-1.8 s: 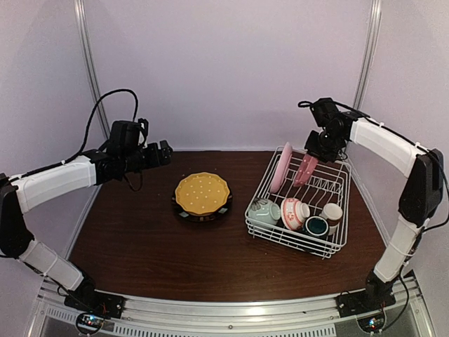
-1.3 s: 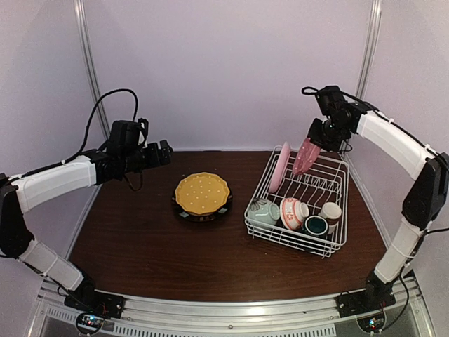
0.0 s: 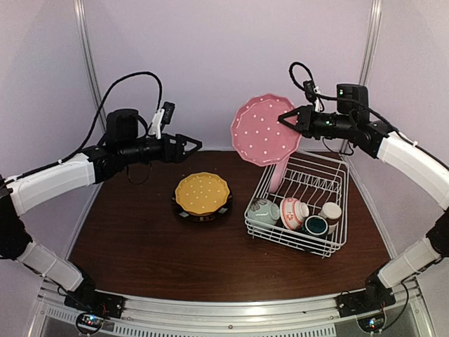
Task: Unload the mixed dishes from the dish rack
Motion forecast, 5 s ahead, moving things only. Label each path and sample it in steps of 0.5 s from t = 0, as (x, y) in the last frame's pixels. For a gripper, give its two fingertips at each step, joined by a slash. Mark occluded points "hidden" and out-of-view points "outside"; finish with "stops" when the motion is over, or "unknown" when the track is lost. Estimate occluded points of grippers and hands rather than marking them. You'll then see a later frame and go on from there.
pink polka-dot scalloped plate: (266, 130) (250, 140) (243, 148) (240, 152) (234, 158) (218, 165) (203, 178) (203, 187) stops
left gripper: (202, 145)/(198, 142) (211, 147)/(207, 145) (214, 147)/(212, 146) (213, 149)/(211, 148) (208, 154)/(206, 153) (193, 165)/(192, 163) (181, 179)/(180, 177) (181, 187)/(180, 185) stops
right gripper: (278, 119)/(280, 117) (262, 128)/(264, 126) (254, 134)/(256, 133) (252, 136)/(254, 134) (250, 133)/(254, 131) (255, 127)/(259, 124) (262, 124)/(265, 122) stops

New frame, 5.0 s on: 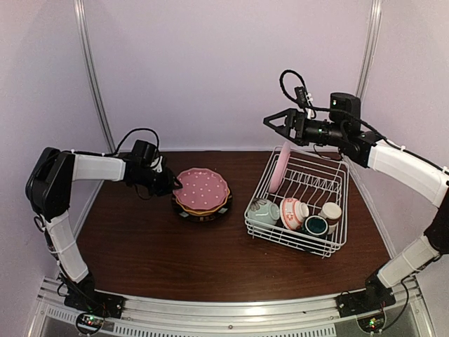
left gripper: (182, 186)/(179, 187) (179, 181)/(176, 183) (176, 182)/(174, 183) (176, 184)/(174, 184) (178, 184)/(175, 185) (180, 175)/(176, 171) (181, 160)/(176, 147) stops
right gripper: (263, 121)/(266, 119) (263, 121)/(266, 119) (263, 121)/(266, 119) (263, 122)/(266, 120) (264, 124)/(267, 122) (272, 131)/(278, 131) (284, 141)/(297, 144) (278, 152)/(294, 158) (275, 157)/(291, 165) (276, 159)/(289, 166) (281, 157)/(286, 160)

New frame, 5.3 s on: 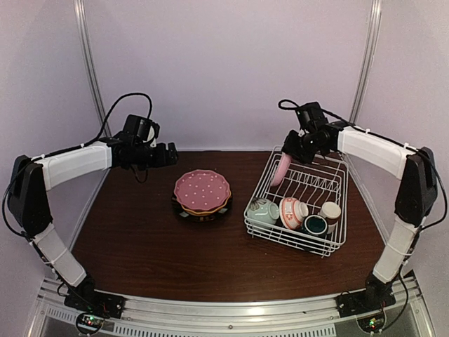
plain light pink plate: (284, 162) (274, 143) (260, 155) (246, 175) (247, 173) (247, 170) (248, 169) (246, 170) (234, 165) (231, 166) (227, 164)
left gripper: (178, 158)/(174, 145) (178, 158)/(174, 145) (183, 158)/(178, 146) (190, 159)/(184, 147) (208, 162)/(203, 156) (225, 164)/(222, 166) (230, 166)/(227, 169) (226, 167)/(225, 170) (215, 167)/(214, 169) (210, 165)/(209, 167) (206, 165)/(205, 166)
right gripper: (283, 151)/(288, 154) (291, 134)/(294, 137) (293, 133)/(295, 136) (292, 138)/(294, 139) (289, 140)/(291, 141) (286, 141)/(289, 143) (286, 142)/(289, 144) (288, 143)/(290, 144) (288, 143)/(291, 144) stops

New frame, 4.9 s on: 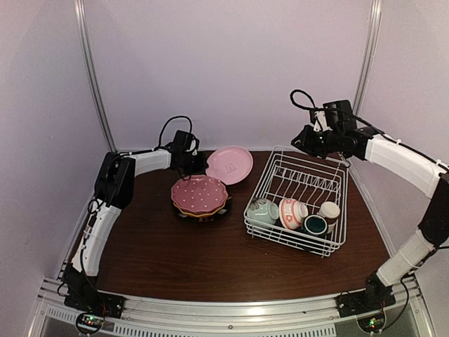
plain light pink plate: (229, 165) (220, 160) (210, 155) (199, 177) (197, 187) stops
left gripper: (208, 166)/(207, 167) (198, 160)/(196, 162) (187, 155)/(185, 156) (175, 173)/(173, 174) (177, 173)/(175, 169) (185, 163)/(183, 150) (183, 151)/(180, 139) (178, 139)/(175, 129) (176, 138)/(173, 130) (178, 147)/(174, 139) (178, 148)/(173, 141)
right gripper: (290, 143)/(293, 144) (296, 141)/(299, 143) (302, 140)/(304, 141) (305, 145)/(307, 147) (303, 147)/(308, 153) (301, 148)/(309, 160) (300, 149)/(309, 162) (301, 146)/(308, 159) (298, 157)/(306, 169) (291, 181)/(301, 190) (290, 205)/(299, 214)

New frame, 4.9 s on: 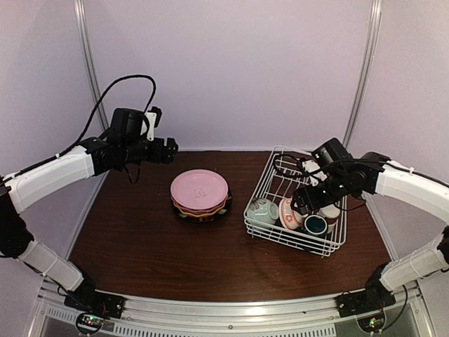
white bowl with red pattern: (293, 213) (293, 213) (292, 213) (291, 212) (289, 211) (288, 208) (288, 207) (288, 207) (287, 207) (289, 203) (292, 187)
right gripper: (291, 204)/(300, 213) (280, 213)/(290, 224) (275, 217)/(286, 228) (275, 217)/(286, 228) (277, 215)/(288, 227) (286, 207)/(294, 221) (294, 184)/(297, 197) (285, 192)/(288, 205) (283, 196)/(286, 206) (285, 193)/(288, 202) (288, 178)/(293, 187)

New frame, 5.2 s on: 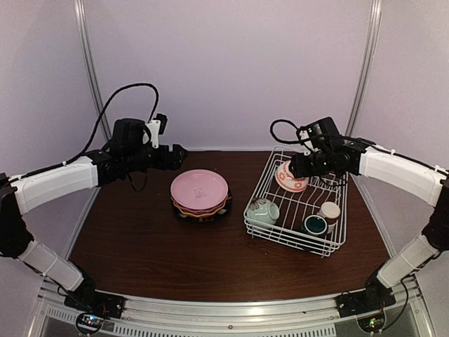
white bowl with red pattern: (292, 176) (277, 158) (263, 149) (251, 153) (247, 148) (227, 143) (174, 151) (153, 171) (147, 179) (145, 184) (147, 187)
left gripper: (187, 154)/(180, 146) (219, 154)/(207, 147) (242, 164)/(237, 157) (247, 161)/(243, 157) (245, 153)/(242, 151) (228, 146)/(226, 145) (182, 150)/(180, 148) (161, 171)/(159, 169) (153, 181)/(151, 179) (152, 188)/(149, 185) (156, 191)/(144, 183)
right gripper: (289, 167)/(295, 176) (278, 148)/(284, 155) (267, 139)/(274, 145) (256, 143)/(263, 145) (254, 138)/(259, 139) (268, 133)/(274, 131) (274, 154)/(281, 157) (270, 188)/(279, 196) (269, 198)/(279, 207) (270, 200)/(280, 210) (270, 202)/(280, 212)

